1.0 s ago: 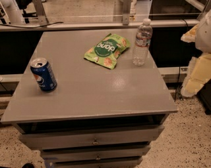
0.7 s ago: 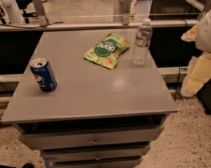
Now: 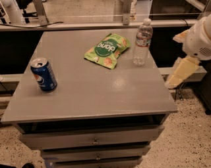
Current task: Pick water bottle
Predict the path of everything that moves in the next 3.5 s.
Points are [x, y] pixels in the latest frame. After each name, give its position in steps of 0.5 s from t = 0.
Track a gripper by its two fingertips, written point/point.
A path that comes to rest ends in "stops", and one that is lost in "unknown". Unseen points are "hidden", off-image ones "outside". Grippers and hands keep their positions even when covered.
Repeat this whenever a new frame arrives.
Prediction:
robot gripper: [168, 86]/[174, 38] [156, 77]/[168, 36] [147, 68]/[164, 34] [142, 64]/[162, 36] [138, 62]/[156, 40] [133, 60]/[149, 43] [133, 57]/[143, 45] [135, 55]/[139, 47]

